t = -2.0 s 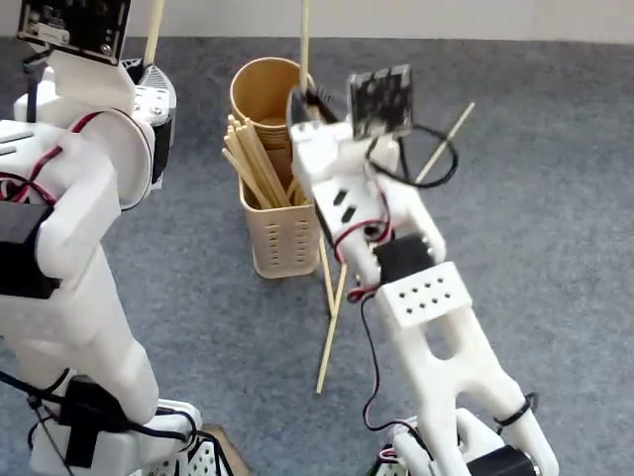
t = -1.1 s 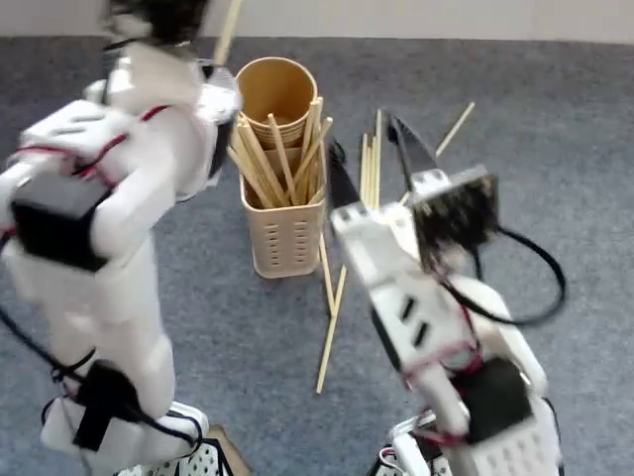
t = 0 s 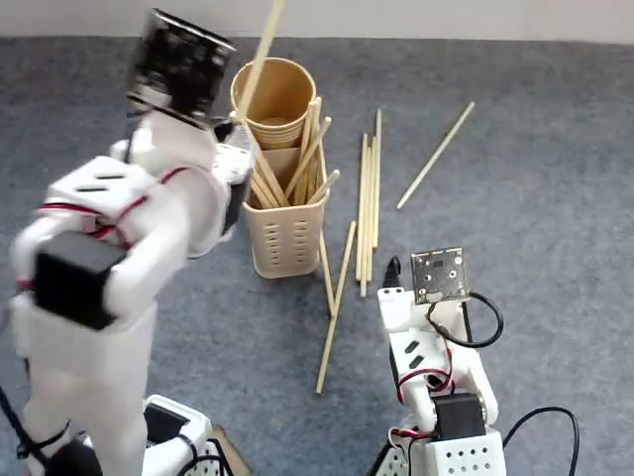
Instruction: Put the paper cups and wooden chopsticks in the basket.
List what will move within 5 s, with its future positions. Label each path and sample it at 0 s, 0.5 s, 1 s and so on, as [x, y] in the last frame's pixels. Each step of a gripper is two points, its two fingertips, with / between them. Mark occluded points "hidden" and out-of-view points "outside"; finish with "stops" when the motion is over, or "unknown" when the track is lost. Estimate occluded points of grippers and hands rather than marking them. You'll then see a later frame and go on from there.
wooden chopstick: [246, 99] [288, 61] [315, 91] [338, 150] [360, 208] [373, 243] [377, 237] [374, 146] [292, 64] hidden hidden
left gripper: [231, 121]/[243, 124] [278, 78]/[288, 79] [258, 102]/[293, 105] [198, 142]/[234, 140] [139, 182]/[174, 175] [103, 218]/[135, 208] stops
right gripper: [394, 257]/[436, 252] [394, 257]/[436, 252] [391, 249]/[436, 242] [385, 250]/[427, 243] [378, 252]/[419, 243] [374, 253]/[410, 245] [375, 244]/[391, 241] [371, 162]/[382, 161] [281, 65]/[297, 61] [281, 98]/[321, 88] [328, 138]/[377, 129]

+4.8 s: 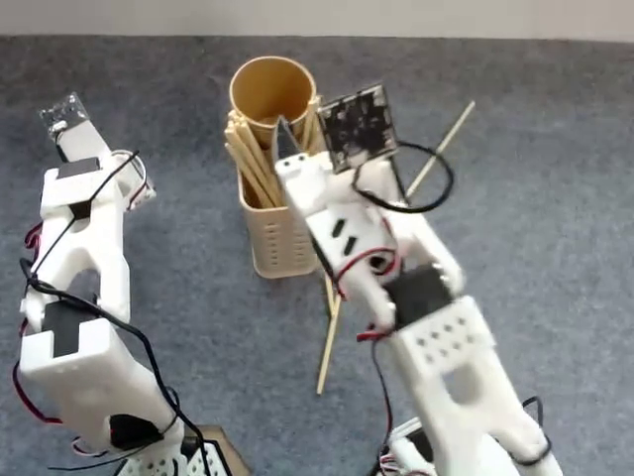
wooden chopstick: hidden [380, 170] [380, 170] [382, 134] [384, 99] [335, 71] [300, 120] [304, 169] stops
wooden chopstick: hidden [367, 221] [367, 221] [367, 221] [367, 221] [367, 221] [367, 221] [367, 221] [367, 221] [367, 221] [376, 203]
wooden chopstick: hidden [362, 207] [362, 207] [362, 207] [362, 207] [362, 207] [362, 207] [362, 207] [362, 207] [362, 207] [373, 189]
right gripper: [281, 117]/[335, 103] [398, 171]/[441, 167] [374, 190]/[398, 186] [376, 150]/[395, 146] [378, 109]/[392, 106] [327, 80]/[341, 76] [292, 139]/[310, 132] [302, 148]/[342, 132] [371, 173]/[410, 165] [362, 227]/[387, 222] [370, 218]/[384, 214]

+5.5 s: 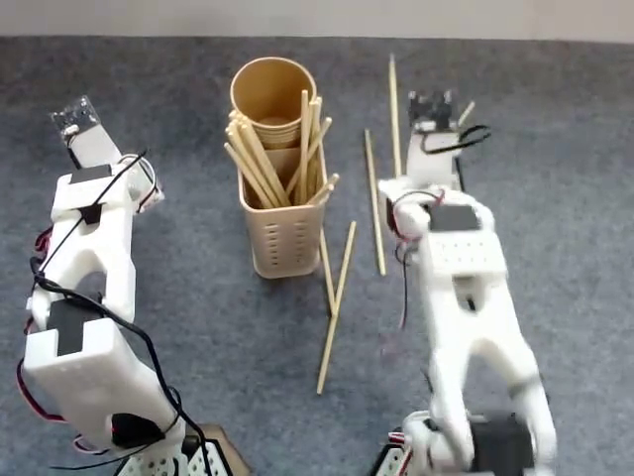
wooden chopstick: [397, 159] [324, 94] [260, 107] [279, 147] [295, 178] stops
wooden chopstick: [396, 145] [322, 79] [257, 95] [284, 156] [305, 204] stops
wooden chopstick: [374, 202] hidden [374, 202] hidden hidden [374, 202] [374, 202] [374, 202] [379, 152] [378, 50] [269, 91]
wooden chopstick: [336, 307] [336, 307] [336, 307] [336, 307] [336, 307] [336, 307] [336, 308] [352, 309] [365, 309] [345, 312] [345, 312]
right gripper: [393, 178]/[404, 176] [314, 91]/[330, 89] [254, 124]/[268, 119] [296, 131]/[328, 121] [334, 155]/[379, 142] [350, 232]/[386, 222] [338, 261]/[368, 251] [353, 261]/[367, 256] [373, 194]/[385, 191] [372, 92]/[386, 91] [284, 153]/[299, 150]

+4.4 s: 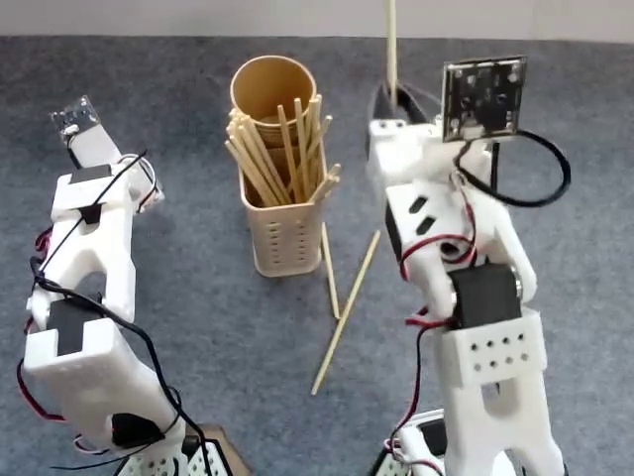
wooden chopstick: [293, 178] [293, 178] [293, 178] [313, 182] [309, 196] stops
wooden chopstick: [392, 45] [284, 86] [241, 106] [201, 201] [198, 303] stops
left gripper: [110, 223]/[139, 212] [110, 223]/[139, 212] [110, 223]/[139, 212] [110, 223]/[139, 212] [107, 220]/[137, 209] [112, 232]/[140, 222] [112, 232]/[140, 222] [112, 232]/[140, 222] [114, 231]/[142, 221] [115, 229]/[147, 218] [126, 229]/[168, 218]
right gripper: [384, 84]/[398, 83] [296, 145]/[311, 142] [263, 172]/[288, 160] [265, 178]/[299, 159] [392, 191]/[447, 176] [422, 178]/[463, 174] [417, 169]/[451, 170] [420, 155]/[449, 156] [420, 164]/[436, 163] [428, 160]/[438, 161] [415, 168]/[425, 168]

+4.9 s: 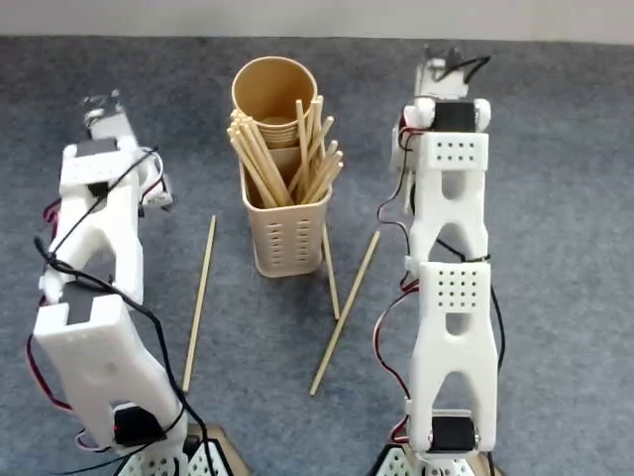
wooden chopstick: [198, 303] [198, 303] [198, 303] [167, 253] [135, 203] [163, 139] [231, 64] [271, 42] [270, 96] [268, 150] [267, 182]
wooden chopstick: hidden hidden [395, 193] [393, 222] [390, 251] [390, 263] [392, 263] [382, 236] [354, 170] [326, 104] [303, 85]
left gripper: [119, 224]/[163, 210] [145, 241]/[182, 239] [170, 258]/[201, 268] [150, 226]/[172, 232] [129, 194]/[143, 197] [161, 134]/[172, 135] [227, 55]/[238, 56] [247, 35]/[261, 35] [198, 102]/[217, 101] [148, 170]/[173, 168] [119, 210]/[147, 208]
right gripper: [417, 157]/[427, 157] [408, 199]/[418, 198] [398, 241]/[409, 239] [394, 262]/[405, 260] [389, 283]/[400, 281] [388, 291]/[399, 289] [389, 291]/[400, 289] [378, 261]/[389, 259] [347, 186]/[360, 184] [317, 112]/[331, 110] [304, 85]/[328, 78]

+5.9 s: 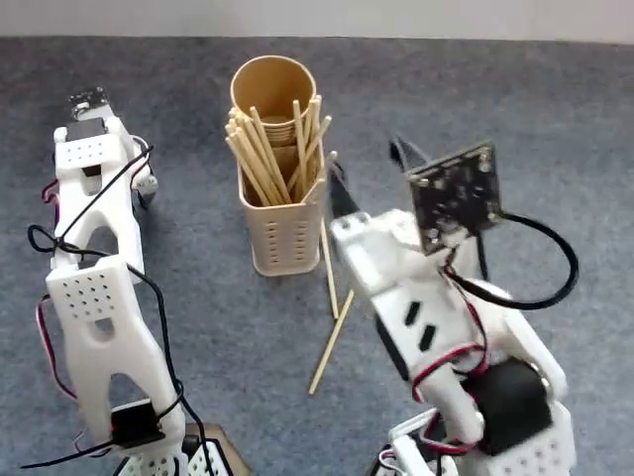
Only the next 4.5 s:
wooden chopstick: [345, 312] [345, 312] [345, 312] [345, 312] [344, 312] [357, 299] [376, 252] [333, 151] [292, 55] [294, 119]
wooden chopstick: [325, 244] [325, 244] [325, 244] [325, 244] [325, 244] [343, 233] [372, 191] [329, 95] [288, 8] [284, 74]
right gripper: [332, 165]/[394, 137] [326, 258]/[365, 245] [318, 273]/[353, 260] [323, 273]/[361, 260] [327, 277]/[362, 265] [344, 269]/[366, 263] [369, 222]/[381, 220] [324, 117]/[337, 114] [279, 14]/[295, 12] [283, 102]/[298, 98]

